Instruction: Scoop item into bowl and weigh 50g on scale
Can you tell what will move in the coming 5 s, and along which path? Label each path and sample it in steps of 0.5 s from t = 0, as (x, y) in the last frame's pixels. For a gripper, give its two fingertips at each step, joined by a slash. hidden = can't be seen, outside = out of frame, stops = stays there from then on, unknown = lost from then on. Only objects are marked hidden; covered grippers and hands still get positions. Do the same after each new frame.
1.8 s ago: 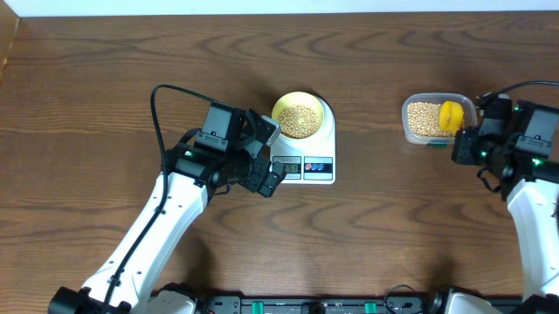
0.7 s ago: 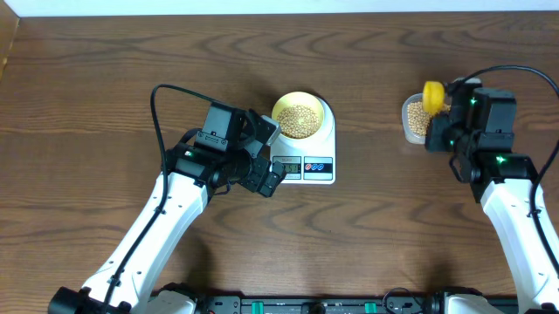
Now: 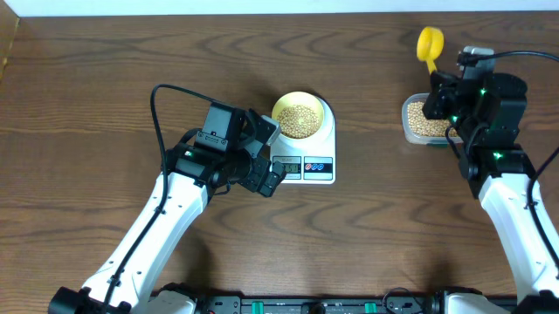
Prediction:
yellow measuring scoop: (431, 55) (391, 52) (343, 67) (308, 97) (306, 106) (307, 113) (306, 114) (305, 117) (303, 120) (302, 118) (300, 116)
robot's right gripper: (435, 72)/(435, 72) (421, 57)/(421, 57) (347, 88)/(347, 88) (320, 116)/(320, 116) (323, 120)/(323, 120) (322, 126)/(322, 126) (322, 127)/(322, 127) (322, 129)/(322, 129) (318, 133)/(318, 133) (318, 133)/(318, 133) (314, 129)/(314, 129)

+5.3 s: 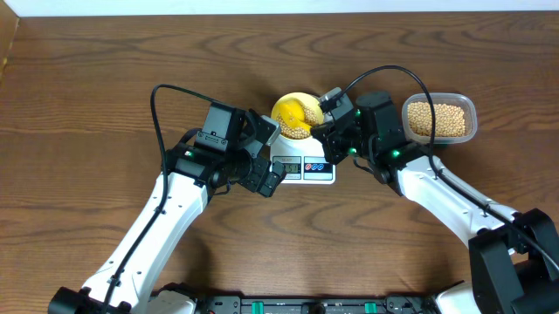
yellow measuring scoop: (299, 118) (312, 110) (319, 97) (372, 69) (414, 49) (431, 56) (446, 85) (456, 114) (454, 118) (439, 101) (402, 57)
robot's right gripper: (313, 130)/(313, 130) (327, 120)/(327, 120) (337, 110)/(337, 110) (386, 85)/(386, 85) (425, 67)/(425, 67) (440, 74)/(440, 74) (457, 101)/(457, 101) (463, 127)/(463, 127) (458, 127)/(458, 127) (448, 119)/(448, 119) (404, 63)/(404, 63)

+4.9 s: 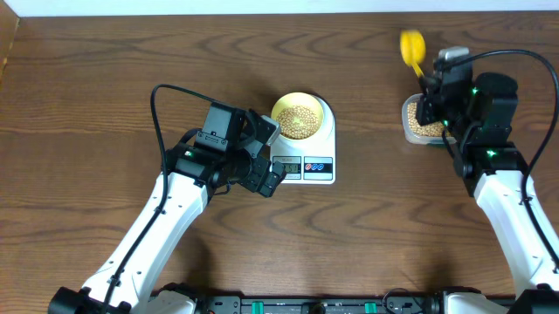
yellow measuring scoop: (416, 58) (347, 55) (331, 75) (314, 96) (306, 110) (304, 112) (298, 119) (307, 113) (315, 108) (318, 107) (314, 112)
robot's right gripper: (416, 71)/(416, 71) (356, 77)/(356, 77) (312, 116)/(312, 116) (315, 118)/(315, 118) (319, 123)/(319, 123) (317, 128)/(317, 128) (312, 134)/(312, 134) (318, 125)/(318, 125) (331, 119)/(331, 119) (332, 116)/(332, 116) (328, 123)/(328, 123)

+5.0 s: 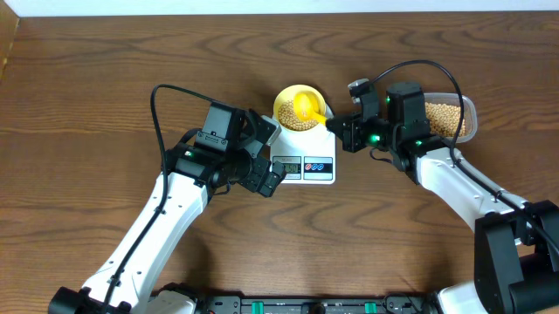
yellow measuring scoop: (314, 112) (312, 120) (312, 125) (314, 117) (316, 109) (337, 84) (400, 63) (441, 54) (444, 54) (459, 54) (476, 55)
robot's right gripper: (328, 123)/(328, 123) (329, 130)/(329, 130) (330, 135)/(330, 135) (338, 130)/(338, 130) (335, 121)/(335, 121) (346, 100)/(346, 100) (414, 76)/(414, 76) (446, 74)/(446, 74) (444, 78)/(444, 78) (468, 71)/(468, 71) (480, 73)/(480, 73)

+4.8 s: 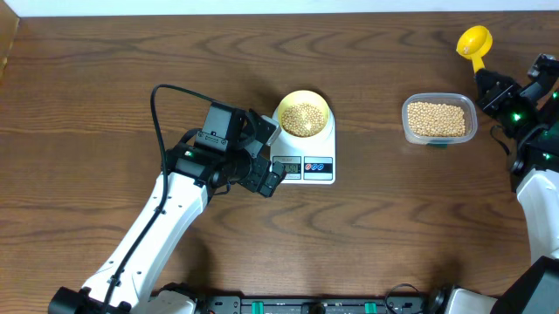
yellow measuring scoop: (477, 53) (474, 58) (470, 65) (455, 83) (445, 105) (464, 110) (470, 115) (455, 114) hidden (434, 72) (440, 86)
robot's right gripper: (481, 72)/(481, 72) (479, 74)/(479, 74) (474, 82)/(474, 82) (463, 93)/(463, 93) (445, 119)/(445, 119) (474, 131)/(474, 131) (477, 123)/(477, 123) (457, 125)/(457, 125) (455, 118)/(455, 118) (434, 91)/(434, 91) (437, 87)/(437, 87)

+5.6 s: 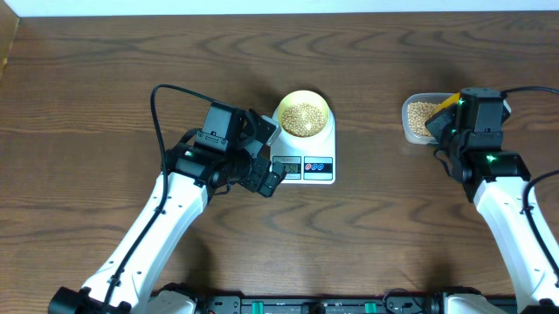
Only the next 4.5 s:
yellow measuring scoop: (448, 107) hidden (445, 130) stops
robot's right gripper: (445, 118)/(445, 118) (440, 123)/(440, 123) (430, 124)/(448, 152) (441, 126)/(466, 163) (473, 127)/(511, 161) (482, 133)/(522, 168) (477, 147)/(519, 181) stops

